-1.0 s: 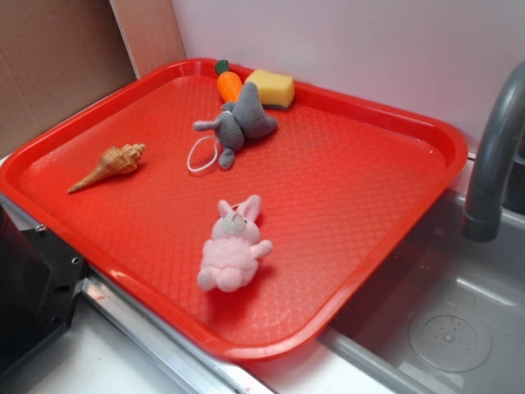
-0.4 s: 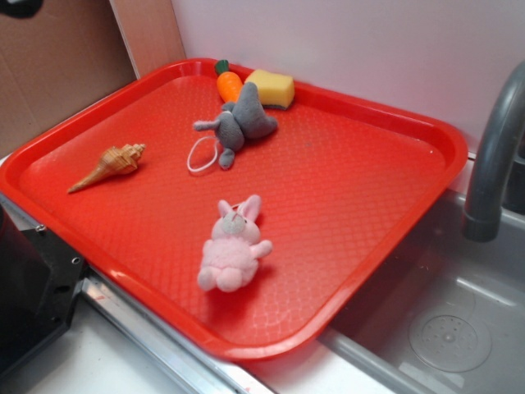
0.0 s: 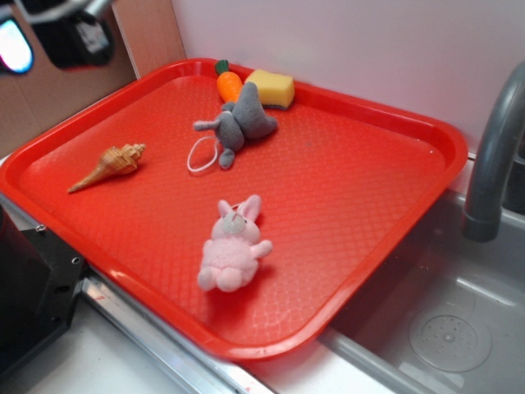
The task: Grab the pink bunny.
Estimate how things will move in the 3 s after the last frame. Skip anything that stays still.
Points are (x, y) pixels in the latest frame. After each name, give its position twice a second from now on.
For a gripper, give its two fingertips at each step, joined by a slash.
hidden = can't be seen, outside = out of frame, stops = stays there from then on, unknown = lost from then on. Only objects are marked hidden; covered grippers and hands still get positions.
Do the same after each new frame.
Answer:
pink plush bunny: (233, 247) (233, 247) (233, 247) (232, 246) (233, 241) (180, 136) (148, 72)
robot's right gripper: (38, 73)/(101, 63) (142, 169)/(221, 152) (206, 244)/(285, 234) (214, 258)/(288, 249) (228, 255)/(281, 250) (199, 164)/(243, 166) (131, 53)/(166, 47)

